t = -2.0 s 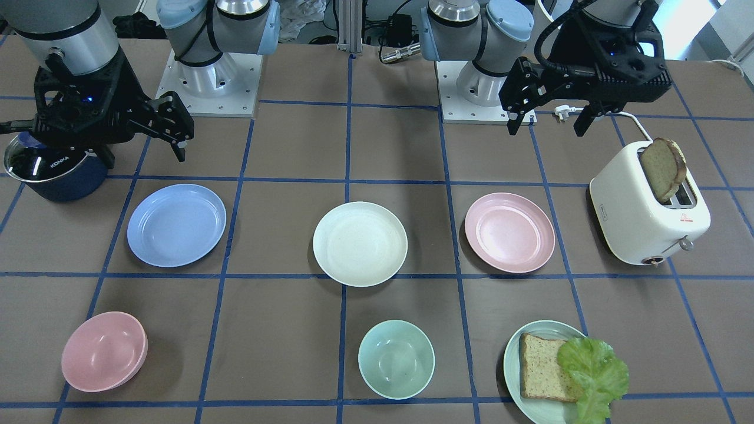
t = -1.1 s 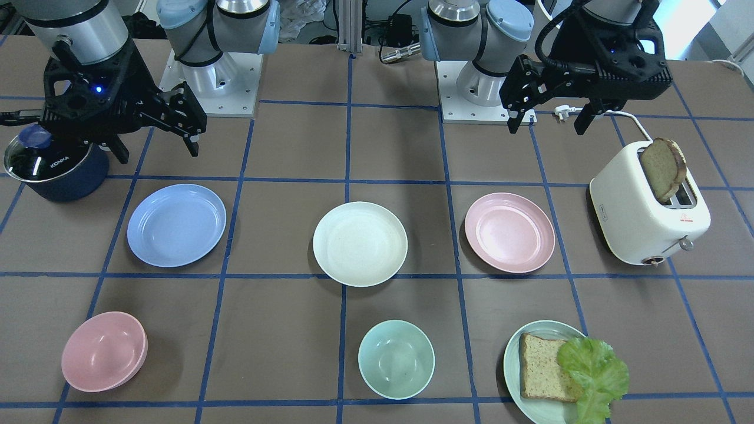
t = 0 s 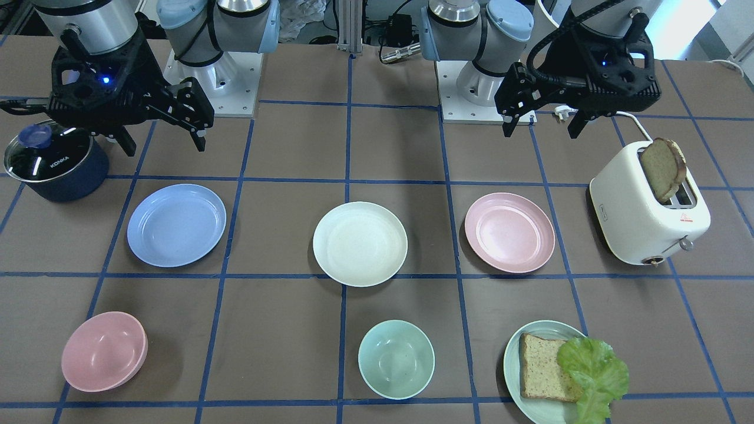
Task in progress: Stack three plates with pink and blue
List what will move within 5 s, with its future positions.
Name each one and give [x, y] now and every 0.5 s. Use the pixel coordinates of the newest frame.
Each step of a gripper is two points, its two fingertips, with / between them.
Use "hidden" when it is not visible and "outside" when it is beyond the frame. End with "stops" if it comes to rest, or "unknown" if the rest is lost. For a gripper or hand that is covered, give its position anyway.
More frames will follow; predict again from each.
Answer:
robot's left gripper: [569, 134]/[509, 134] [568, 136]/[509, 136] [568, 137]/[508, 136] [571, 136]/[511, 135] [567, 138]/[507, 137] [553, 152]/[497, 150] [517, 186]/[470, 185] [498, 218]/[456, 216] [488, 230]/[451, 228] [479, 235]/[456, 234] [472, 238]/[469, 238]
robot's right gripper: [198, 149]/[134, 153] [197, 149]/[133, 153] [197, 150]/[133, 154] [196, 152]/[132, 155] [196, 152]/[132, 156] [196, 153]/[131, 156] [196, 153]/[131, 156] [196, 153]/[132, 157] [194, 157]/[131, 162] [164, 172]/[102, 179] [133, 193]/[78, 199]

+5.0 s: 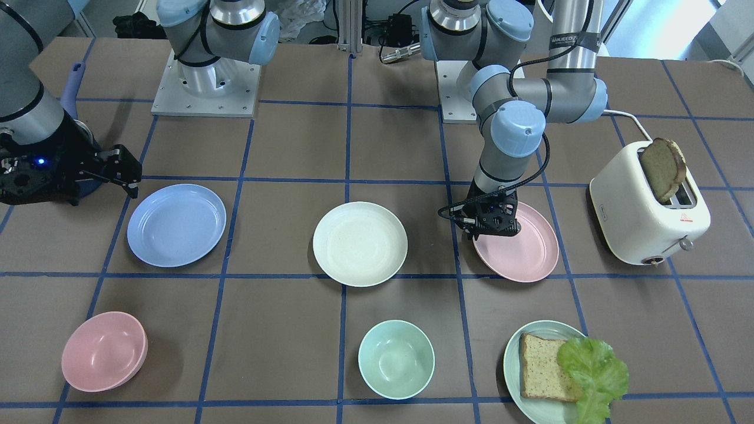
pink plate: [515, 241] [505, 244] [455, 240] [407, 236] [388, 233] [369, 230] [361, 236] stops
robot's left gripper: [473, 238]/[470, 238] [466, 237]/[464, 237] [419, 232]/[417, 232] [355, 228]/[352, 228] [324, 226]/[322, 226] [318, 225]/[316, 224] [322, 226]/[311, 226] [341, 228]/[299, 229] [405, 215]/[352, 215] [473, 174]/[418, 170] [501, 159]/[444, 154]
robot's right gripper: [132, 195]/[77, 201] [129, 218]/[76, 223] [131, 236]/[85, 240] [132, 238]/[91, 240] [141, 239]/[104, 240] [140, 242]/[109, 242] [137, 241]/[109, 240] [137, 240]/[114, 239] [129, 240]/[118, 240] [129, 239]/[121, 239] [128, 238]/[125, 238]

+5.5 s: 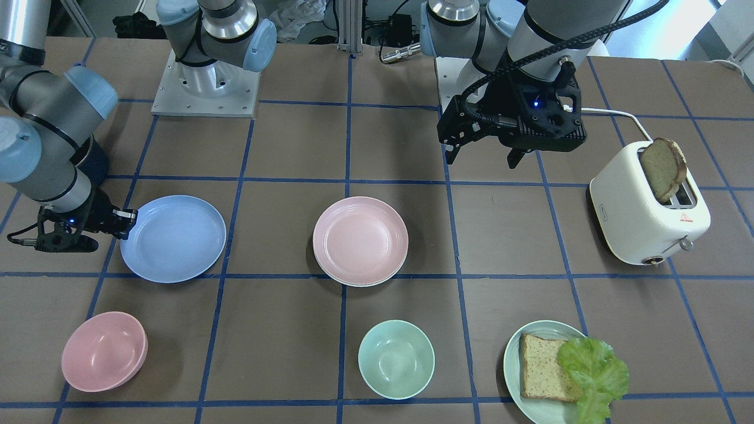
blue plate: [173, 238] [179, 237] [197, 237] [239, 240] [282, 243] [334, 234] [347, 236] [360, 239] stops
robot's right gripper: [123, 237]/[121, 237] [126, 234]/[124, 234] [155, 234]/[152, 234] [204, 236]/[202, 236] [243, 231]/[241, 231] [284, 222]/[281, 222] [314, 224]/[312, 224] [320, 230]/[318, 230] stops

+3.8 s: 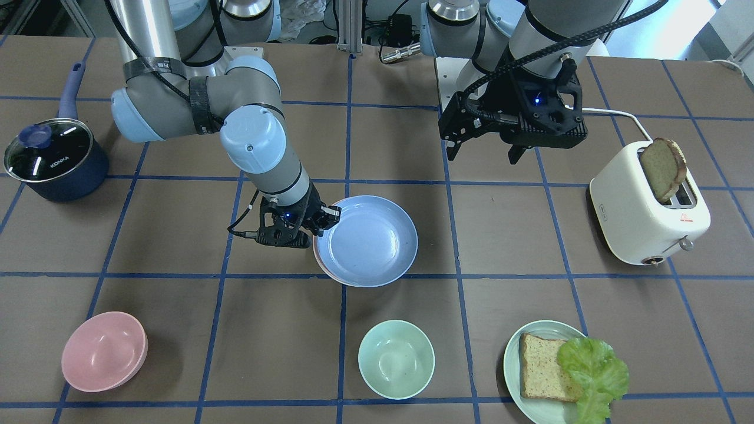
robot's left gripper: [509, 160]/[452, 157] [509, 160]/[452, 157] [509, 160]/[452, 157] [510, 159]/[453, 155] [511, 159]/[453, 156] [511, 159]/[454, 156] [511, 159]/[454, 156] [525, 158]/[467, 158] [535, 159]/[475, 160] stops
robot's right gripper: [318, 232]/[317, 232] [317, 232]/[315, 232] [315, 231]/[313, 231] [315, 231]/[313, 231] [315, 233]/[312, 232] [315, 242]/[286, 239] [316, 249]/[270, 246] [274, 245]/[221, 248] [213, 216]/[151, 221] [190, 171]/[126, 174] [193, 141]/[130, 144]

